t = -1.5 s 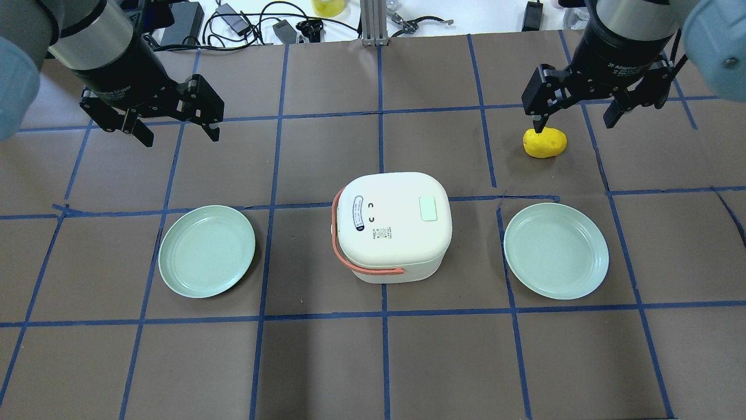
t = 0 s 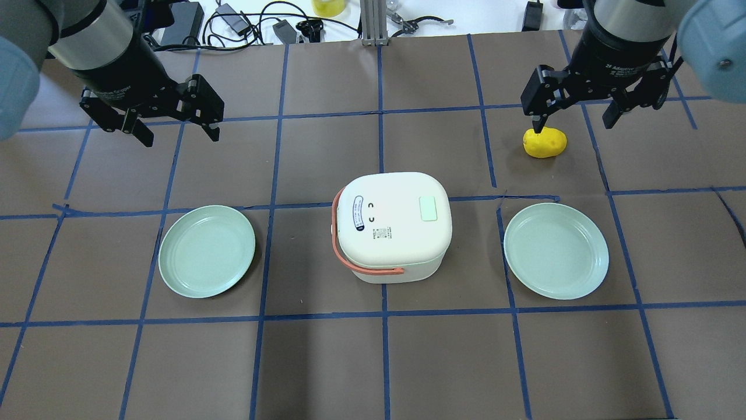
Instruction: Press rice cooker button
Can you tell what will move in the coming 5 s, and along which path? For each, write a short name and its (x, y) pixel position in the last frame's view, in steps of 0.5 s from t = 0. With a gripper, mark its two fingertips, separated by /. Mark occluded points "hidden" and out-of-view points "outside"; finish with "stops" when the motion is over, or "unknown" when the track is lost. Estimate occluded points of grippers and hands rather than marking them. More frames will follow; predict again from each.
robot's right gripper: (539, 127)/(604, 123) (536, 130)/(601, 126) (526, 142)/(550, 143) (490, 170)/(490, 170) (453, 187)/(453, 187) (444, 198)/(444, 198) (440, 203)/(440, 203) (435, 203)/(435, 203) (432, 208)/(432, 208) stops

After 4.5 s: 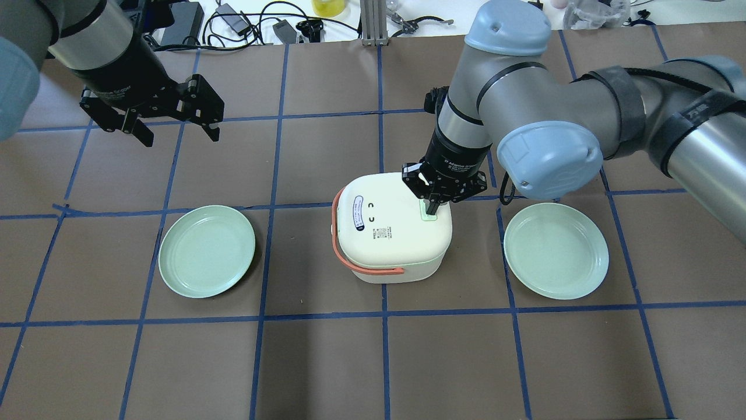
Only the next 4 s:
robot's right gripper: (431, 209)/(431, 209) (431, 210)/(431, 210) (431, 210)/(431, 210) (431, 210)/(431, 210) (431, 213)/(431, 213) (431, 197)/(431, 197) (440, 163)/(447, 165) (461, 119)/(511, 126) (518, 100)/(585, 103)

